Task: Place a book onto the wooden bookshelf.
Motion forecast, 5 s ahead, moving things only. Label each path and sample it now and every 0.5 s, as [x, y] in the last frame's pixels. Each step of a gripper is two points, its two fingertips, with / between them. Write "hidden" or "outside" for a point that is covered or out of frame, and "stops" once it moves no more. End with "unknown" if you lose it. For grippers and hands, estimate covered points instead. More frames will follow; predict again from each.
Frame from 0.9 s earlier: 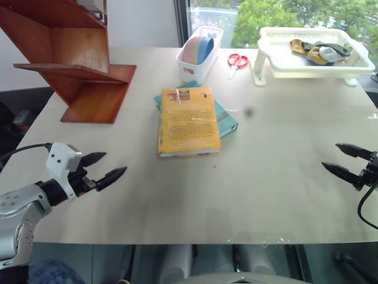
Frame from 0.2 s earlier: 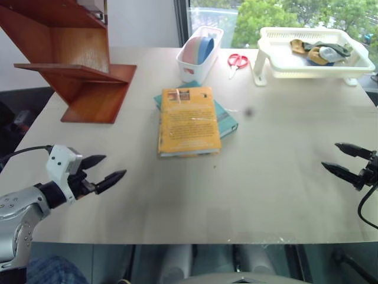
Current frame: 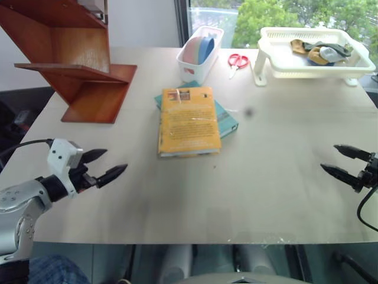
yellow book: [188, 122] [188, 122] [188, 122] [187, 95] [185, 69] [186, 40] [202, 102] [206, 129] [209, 128] [194, 62] [147, 16]
teal book: [196, 113] [196, 113] [196, 113] [194, 87] [192, 62] [193, 33] [197, 94] [199, 120] [199, 122] stops
left gripper: [108, 150]/[128, 164] [140, 134]/[150, 138] [180, 128]/[172, 135] [177, 112]/[171, 118] [175, 95]/[169, 102] [178, 75]/[171, 82] [198, 119]/[191, 125] [200, 139]/[194, 144] [196, 143]/[192, 147] [174, 92]/[170, 98] [113, 25]/[116, 37]
right gripper: [334, 146]/[320, 164] [321, 140]/[312, 164] [312, 142]/[309, 174] [320, 135]/[317, 165] [328, 127]/[324, 156] [333, 119]/[329, 146] [333, 121]/[329, 148] [334, 122]/[329, 149] [334, 121]/[328, 148] [336, 117]/[329, 144] [339, 103]/[333, 129]

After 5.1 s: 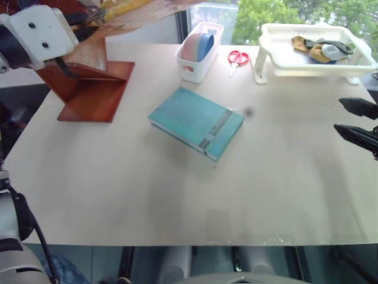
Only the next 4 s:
yellow book: [136, 8] [91, 26] [66, 53] [63, 58] [63, 58] [70, 57] [70, 57] [61, 57] [61, 57]
left gripper: [99, 12]/[104, 25] [62, 25]/[65, 34] [41, 48]/[44, 58] [27, 50]/[36, 65] [0, 63]/[32, 79] [162, 76]/[185, 100] [137, 54]/[168, 60] [118, 56]/[150, 59] [132, 93]/[159, 97]
right gripper: [339, 99]/[334, 125] [348, 83]/[352, 108] [347, 86]/[352, 111] [349, 88]/[354, 113] [348, 87]/[354, 111] [346, 85]/[351, 108] [357, 87]/[363, 111] [354, 88]/[364, 112] [345, 102]/[349, 124]

